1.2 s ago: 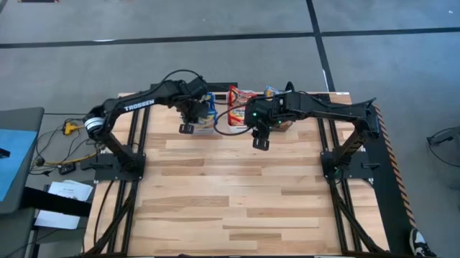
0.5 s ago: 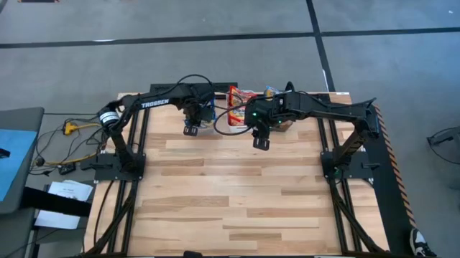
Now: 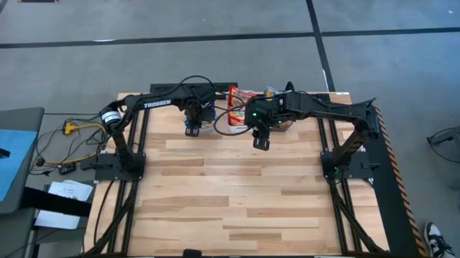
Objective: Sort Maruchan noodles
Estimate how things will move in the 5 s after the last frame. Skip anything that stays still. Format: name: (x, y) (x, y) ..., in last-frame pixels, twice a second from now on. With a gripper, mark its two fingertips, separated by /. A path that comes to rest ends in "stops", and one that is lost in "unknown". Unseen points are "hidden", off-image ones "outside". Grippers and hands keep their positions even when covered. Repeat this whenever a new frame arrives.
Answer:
robot's left gripper: (199, 122)/(199, 126) (201, 116)/(200, 124) (203, 121)/(204, 128) (193, 128)/(193, 136) (182, 137)/(182, 145) (180, 136)/(181, 143) (180, 138)/(182, 145) (180, 138)/(182, 144) (179, 135)/(181, 142) (177, 131)/(179, 139) (177, 132)/(179, 139)
robot's right gripper: (253, 135)/(254, 127) (253, 135)/(254, 127) (257, 135)/(258, 126) (268, 134)/(269, 125) (268, 144)/(269, 135) (266, 151)/(266, 143) (267, 154)/(268, 146) (273, 156)/(274, 149) (279, 148)/(280, 140) (287, 134)/(289, 127) (291, 127)/(294, 121)

